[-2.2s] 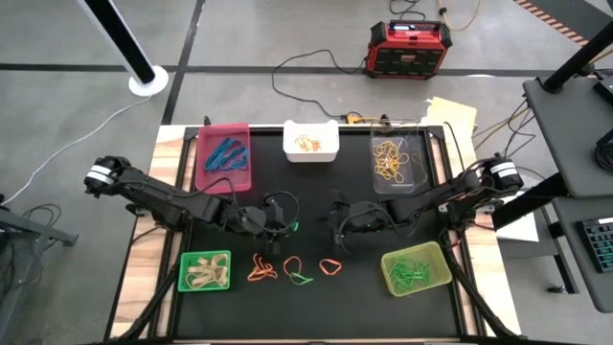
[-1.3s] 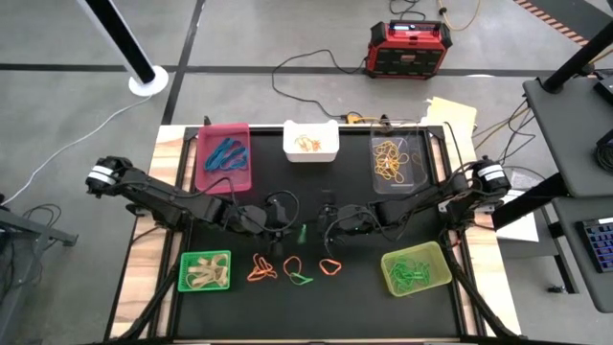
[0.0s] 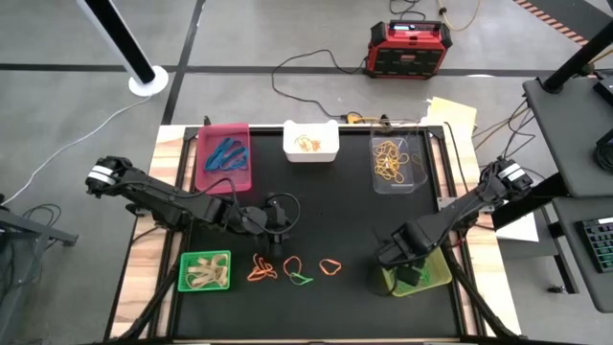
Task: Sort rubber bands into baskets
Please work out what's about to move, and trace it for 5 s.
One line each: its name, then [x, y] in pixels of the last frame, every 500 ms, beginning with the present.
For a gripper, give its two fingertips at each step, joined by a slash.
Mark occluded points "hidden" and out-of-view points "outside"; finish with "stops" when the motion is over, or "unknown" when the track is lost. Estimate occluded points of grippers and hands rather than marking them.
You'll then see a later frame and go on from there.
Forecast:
orange rubber band: [292, 265] [292, 265] [292, 265] [292, 265] [292, 265] [292, 265] [292, 265] [290, 251] [287, 237] [284, 223] [286, 180]
left gripper: [290, 235]/[291, 224] [284, 244]/[286, 234] [277, 254]/[281, 244] [281, 261]/[284, 251] [291, 265]/[294, 255] [290, 267]/[293, 259] [288, 266]/[290, 263] [287, 250]/[288, 246] [286, 233]/[286, 230] [284, 217]/[284, 214] [287, 174]/[287, 172]
right gripper: [391, 265]/[389, 261] [366, 258]/[364, 251] [341, 251]/[339, 242] [331, 247]/[330, 236] [331, 246]/[331, 233] [331, 246]/[330, 233] [331, 246]/[330, 233] [328, 242]/[328, 228] [325, 238]/[325, 223] [322, 234]/[323, 218] [322, 204]/[325, 189]

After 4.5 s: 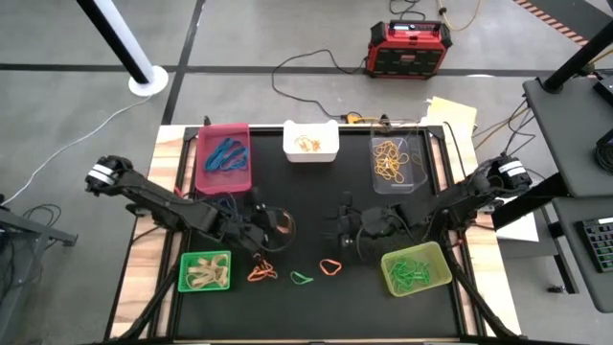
orange rubber band: [284, 223] [286, 180] [288, 137] [304, 143] stops
left gripper: [284, 217]/[284, 214] [287, 174]/[287, 172] [290, 132]/[289, 129] [303, 131]/[302, 128] [297, 130]/[296, 127] [299, 129]/[299, 126] [302, 130]/[300, 125] [300, 139]/[298, 127] [294, 172]/[292, 160] [285, 204]/[284, 192] [275, 232]/[276, 221]
right gripper: [322, 234]/[323, 218] [322, 204]/[325, 189] [322, 173]/[327, 160] [329, 169]/[332, 155] [328, 164]/[331, 149] [328, 164]/[331, 149] [328, 164]/[331, 149] [328, 164]/[331, 149] [324, 182]/[325, 167] [330, 206]/[330, 192] [337, 230]/[336, 217]

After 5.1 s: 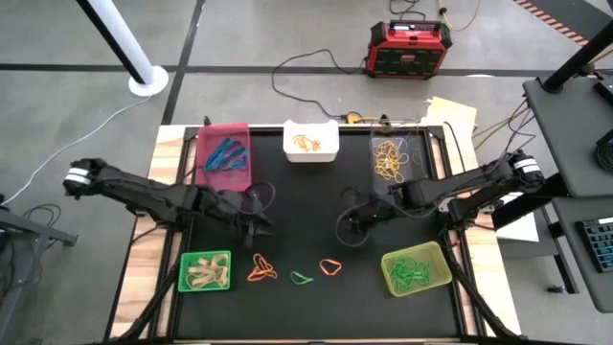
orange rubber band: [330, 267] [330, 267] [330, 267] [330, 267] [330, 267] [330, 267] [330, 267] [330, 267] [327, 261] [313, 171] [315, 135]
left gripper: [275, 236]/[276, 224] [277, 245]/[278, 234] [278, 250]/[281, 239] [283, 240]/[285, 228] [287, 210]/[287, 197] [278, 212]/[279, 199] [269, 221]/[271, 208] [273, 221]/[275, 209] [278, 221]/[281, 211] [275, 204]/[276, 193] [278, 191]/[277, 178]
right gripper: [336, 234]/[335, 221] [339, 253]/[336, 242] [327, 260]/[324, 249] [325, 266]/[322, 255] [321, 256]/[319, 245] [323, 262]/[321, 252] [326, 270]/[324, 261] [324, 266]/[323, 261] [320, 258]/[319, 255] [311, 166]/[311, 163] [315, 127]/[316, 125]

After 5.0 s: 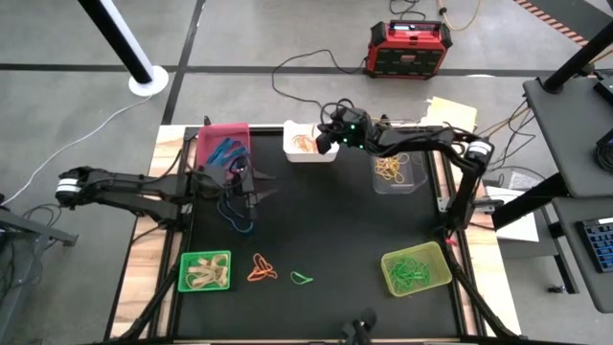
green rubber band: [301, 278] [301, 278] [301, 278] [301, 277] [301, 273] [302, 268] hidden hidden hidden [410, 276] [410, 276]
left gripper: [278, 191]/[277, 178] [279, 199]/[279, 187] [280, 207]/[280, 195] [281, 214]/[282, 202] [282, 214]/[282, 203] [282, 215]/[282, 203] [286, 214]/[287, 203] [289, 213]/[289, 202] [284, 215]/[285, 203] [277, 217]/[279, 206] [267, 218]/[270, 207]
right gripper: [315, 127]/[316, 125] [313, 174]/[314, 168] [312, 220]/[311, 212] [310, 258]/[309, 249] [306, 261]/[305, 255] [302, 265]/[301, 261] [351, 255]/[350, 253] [389, 265]/[387, 262] [378, 261]/[376, 255] [357, 251]/[355, 241] [345, 236]/[344, 225]

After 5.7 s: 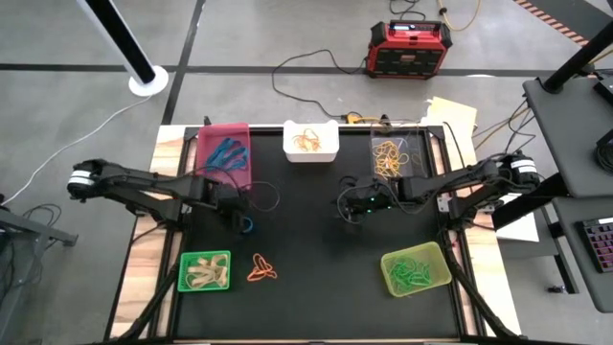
blue rubber band: [235, 216] [235, 216] hidden hidden [243, 193] [241, 172] [239, 155] stops
left gripper: [253, 218]/[256, 208] [249, 230]/[253, 220] [248, 228]/[250, 225] [251, 211]/[252, 208] [251, 191]/[252, 188] [246, 168]/[246, 165] [242, 150]/[242, 146] [244, 151]/[243, 146] [246, 152]/[244, 145] [252, 168]/[252, 158] [258, 209]/[261, 199]
right gripper: [331, 213]/[331, 201] [330, 216]/[329, 201] [330, 216]/[329, 201] [329, 215]/[327, 200] [328, 213]/[325, 198] [326, 210]/[324, 195] [325, 205]/[324, 189] [326, 188]/[327, 173] [327, 172]/[330, 157] [320, 160]/[324, 146] [320, 167]/[323, 153]

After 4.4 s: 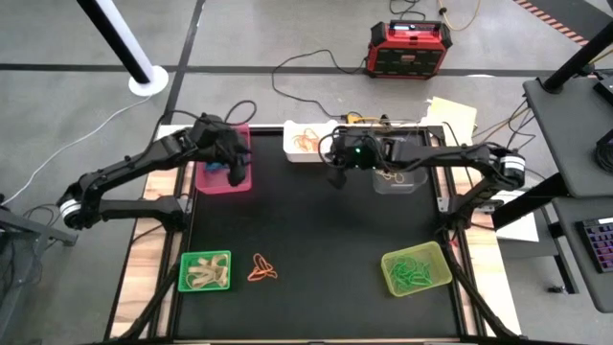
orange rubber band: [264, 266] [264, 266] [264, 266] [264, 266] [264, 266] [266, 267] [282, 234] [284, 239] [281, 238] [282, 242] [283, 247]
left gripper: [251, 159]/[250, 149] [258, 202]/[261, 193] [259, 235]/[262, 226] [263, 267]/[268, 259] [264, 270]/[268, 264] [265, 267]/[267, 265] [279, 235]/[280, 232] [281, 239]/[282, 236] [279, 237]/[280, 234] [280, 241]/[281, 238] [281, 245]/[283, 242]
right gripper: [320, 159]/[324, 146] [321, 162]/[325, 149] [316, 186]/[318, 172] [323, 219]/[323, 207] [324, 227]/[323, 215] [324, 227]/[323, 215] [324, 228]/[322, 216] [321, 221]/[320, 208] stops

